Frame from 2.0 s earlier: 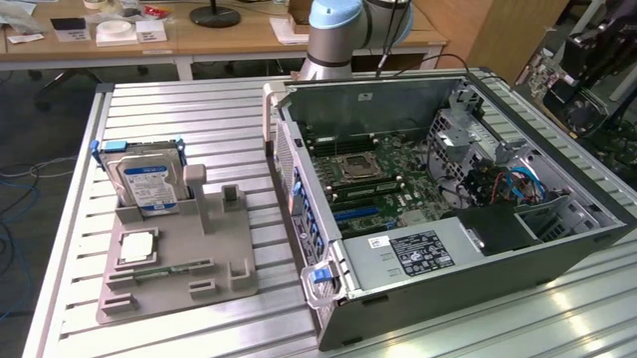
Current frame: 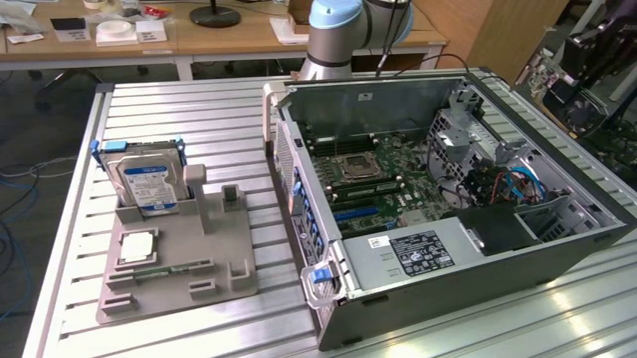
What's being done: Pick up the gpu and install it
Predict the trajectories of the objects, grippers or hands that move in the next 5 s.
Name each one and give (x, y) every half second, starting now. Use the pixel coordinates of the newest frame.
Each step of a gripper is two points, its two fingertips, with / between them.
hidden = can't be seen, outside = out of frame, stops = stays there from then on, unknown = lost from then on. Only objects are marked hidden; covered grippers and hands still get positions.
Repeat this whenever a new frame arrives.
graphics card: (561, 96) (556, 96) (551, 96) (543, 97) (533, 97) (524, 97) (515, 97) (506, 97) (498, 97) (491, 97) (485, 96)
gripper: (572, 95)/(564, 96) (570, 95)/(561, 96) (564, 96)/(555, 96) (556, 96)/(547, 97) (547, 97)/(538, 97) (537, 97)/(528, 98) (527, 97)/(518, 98) (518, 98)/(508, 98) (507, 98)/(497, 98) (502, 97)/(491, 98) (495, 97)/(485, 97)

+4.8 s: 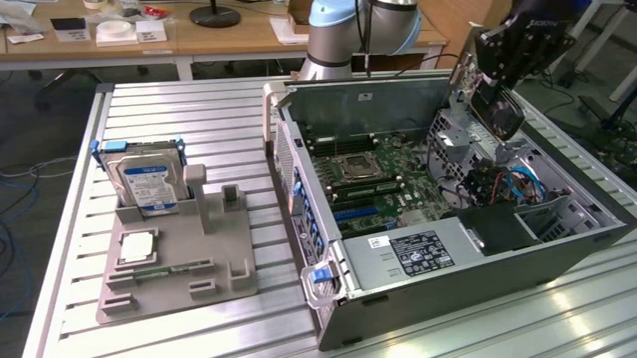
gripper: (498, 97)/(488, 97) (492, 97)/(481, 97) (489, 97)/(478, 97) stops

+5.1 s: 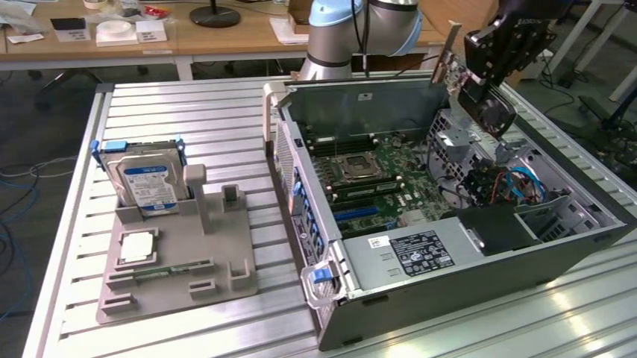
graphics card: (476, 93) (474, 93) (473, 92) (471, 92) (470, 92) (469, 92) (468, 92) (467, 92) stops

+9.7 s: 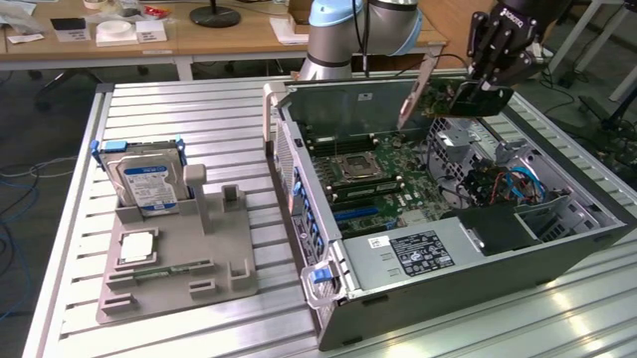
graphics card: (457, 96) (457, 97) (457, 98) (456, 99) (455, 99) (453, 102) (451, 105) (449, 108) (446, 111) (443, 114) (441, 116)
gripper: (469, 93)/(474, 100) (468, 93)/(474, 100) (468, 93)/(475, 100) (468, 93)/(475, 100) (467, 94)/(474, 101) (465, 97)/(472, 104) (462, 101)/(469, 107) (460, 103)/(467, 110) (458, 105)/(464, 112) (453, 108)/(459, 115) (452, 110)/(458, 117)

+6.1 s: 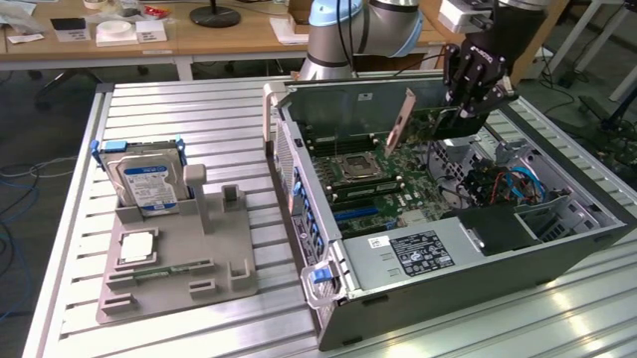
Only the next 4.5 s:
graphics card: (438, 122) (438, 123) (438, 124) (437, 126) (435, 130) (435, 131) (435, 131) (435, 132) (433, 135) (432, 136)
gripper: (448, 117)/(454, 125) (448, 118)/(454, 125) (448, 118)/(454, 125) (447, 120)/(453, 128) (445, 124)/(451, 131) (445, 125)/(451, 132) (445, 125)/(451, 132) (444, 125)/(450, 133) (443, 129)/(448, 136) (442, 130)/(448, 137)

